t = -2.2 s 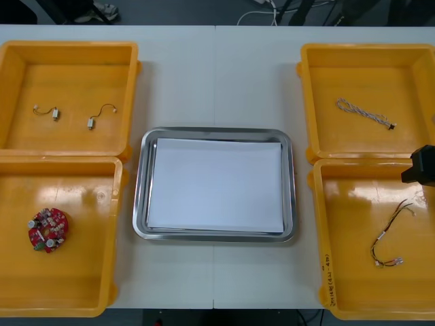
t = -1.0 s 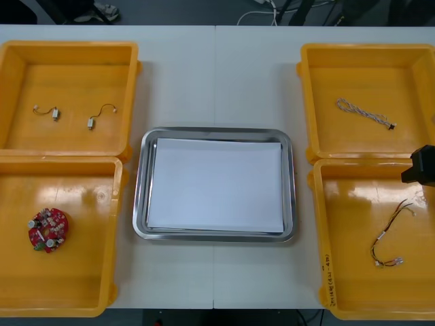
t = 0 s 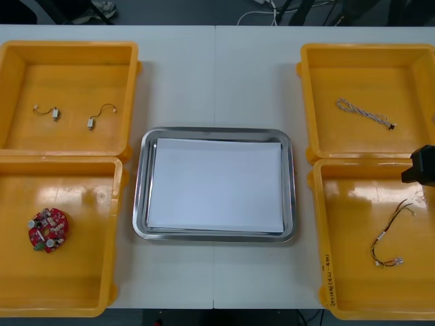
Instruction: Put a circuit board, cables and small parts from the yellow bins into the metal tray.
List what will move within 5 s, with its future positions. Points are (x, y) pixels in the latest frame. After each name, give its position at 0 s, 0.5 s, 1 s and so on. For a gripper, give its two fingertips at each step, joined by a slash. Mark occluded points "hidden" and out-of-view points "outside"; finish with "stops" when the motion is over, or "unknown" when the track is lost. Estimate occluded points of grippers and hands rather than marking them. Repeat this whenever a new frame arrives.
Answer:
robot's left gripper: outside outside outside outside outside outside outside outside outside outside (17, 224)/outside
robot's right gripper: (403, 180)/(427, 183) (403, 180)/(427, 183) (403, 180)/(427, 183) (403, 180)/(427, 183) (403, 180)/(427, 183) (403, 180)/(427, 183) (407, 177)/(432, 181) (411, 175)/outside (410, 195)/outside (411, 209)/outside (397, 226)/(422, 235)

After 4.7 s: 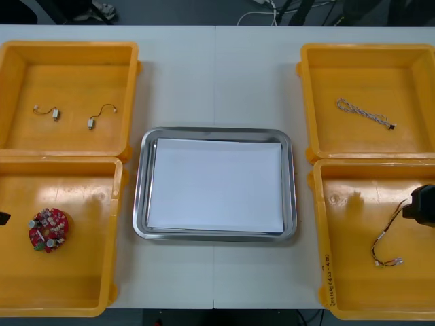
round red circuit board: (48, 230) (48, 230) (48, 230) (48, 230) (48, 230) (48, 230) (48, 230) (48, 230) (48, 230) (44, 227) (29, 213)
multicoloured wire harness: (389, 234) (389, 234) (389, 234) (389, 234) (389, 234) (390, 235) (391, 235) (395, 233) (411, 220) (422, 207) hidden
robot's left gripper: (8, 219)/outside (18, 227)/outside (26, 240)/(13, 222) (36, 252)/(24, 234) (40, 255)/(27, 238) (45, 261)/(32, 243) (44, 264)/(31, 247) (52, 257)/(40, 240) (45, 250)/(43, 247) (45, 247)/(43, 244) (20, 235)/(18, 232)
robot's right gripper: (404, 215)/(430, 221) (392, 232)/(417, 243) (387, 233)/(410, 248) (380, 230)/(400, 247) (371, 227)/(390, 243) (369, 227)/(387, 243) (376, 234)/(377, 234) (385, 236)/(385, 237) (407, 223)/(407, 224) (422, 206)/(423, 207) outside

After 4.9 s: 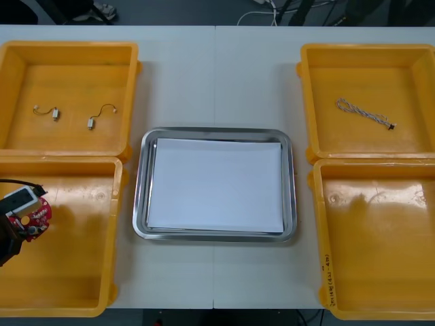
round red circuit board: (29, 218) (31, 192) (55, 166) (97, 156) (131, 171) (155, 186) (171, 192) (178, 198) (178, 197) (174, 201) (173, 204)
multicoloured wire harness: hidden hidden (428, 149) (404, 150) (379, 150) (364, 153) (352, 156) (346, 157) (343, 158) (343, 158) (341, 160)
robot's left gripper: (24, 239)/(22, 236) (19, 218)/(17, 214) (47, 180)/(44, 178) (100, 176)/(97, 174) (136, 194)/(133, 191) (151, 206)/(148, 203) (167, 207)/(164, 205) (174, 215)/(172, 212) (179, 211)/(176, 209) (172, 218)/(170, 216) (171, 220)/(168, 217)
robot's right gripper: outside outside outside (405, 160)/(406, 159) (385, 160)/(385, 160) (369, 162)/(370, 161) (357, 167)/(358, 166) (354, 167)/(354, 166) (350, 167)/(351, 167) stops

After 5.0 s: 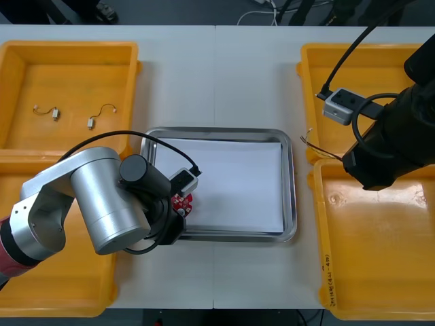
multicoloured wire harness: (341, 160) (341, 161) (336, 162) (308, 165) (276, 173) (259, 180) (245, 187) (247, 196) (249, 205) (247, 206) (245, 208)
robot's left gripper: (171, 220)/(168, 217) (179, 225)/(164, 210) (182, 222)/(167, 208) (162, 215)/(144, 201) (150, 184)/(130, 173) (143, 158)/(122, 149) (129, 126)/(107, 121) (87, 113)/(64, 108) (59, 115)/(34, 113) (62, 110)/(39, 108) (62, 110)/(41, 109)
robot's right gripper: (349, 170)/(349, 170) (348, 171)/(349, 171) (346, 171)/(346, 171) (318, 174)/(318, 174) (284, 183)/(284, 183) (257, 188)/(258, 188) (253, 193)/(253, 192) (255, 206)/(255, 205) (256, 210)/(256, 209) (261, 212)/(261, 212) (253, 211)/(253, 209)

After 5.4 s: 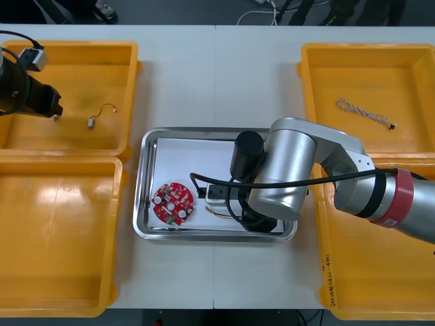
robot's left gripper: (59, 112)/(39, 109) (58, 110)/(38, 108) (63, 115)/(44, 113) (59, 114)/(54, 114) (60, 120)/(56, 120) (52, 112)/(47, 111) (46, 103)/(41, 101) (90, 101)/(85, 99) (140, 118)/(135, 117) (160, 137)/(155, 134) (169, 144)/(164, 142)
robot's right gripper: (252, 220)/(253, 199) (249, 213)/(251, 192) (260, 202)/(264, 181) (270, 162)/(277, 141) (295, 120)/(310, 106) (337, 99)/(357, 90) (357, 91)/(379, 88) (377, 88)/(401, 86) (375, 85)/(398, 87) (369, 85)/(392, 89) (377, 82)/(400, 86)

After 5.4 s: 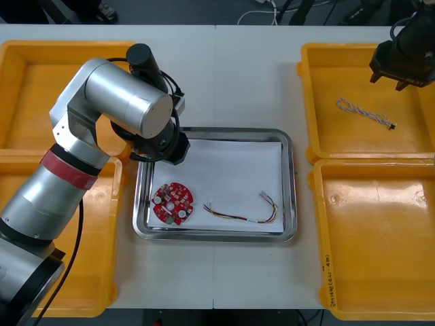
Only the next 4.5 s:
robot's left gripper: (171, 154)/(167, 152) (177, 161)/(173, 159) (184, 163)/(166, 156) (178, 162)/(159, 154) (157, 138)/(136, 133) (131, 118)/(109, 113) (101, 111)/(79, 107) (94, 108)/(73, 105) (94, 111)/(74, 110) (99, 117)/(79, 115)
robot's right gripper: (374, 82)/(396, 89) (373, 90)/(395, 91) (374, 100)/(394, 93) (372, 114)/(386, 101) (364, 114)/(377, 101) (356, 119)/(369, 107) (355, 121)/(367, 110) (354, 118)/(367, 107) (357, 112)/(359, 110) (360, 112)/(360, 112)

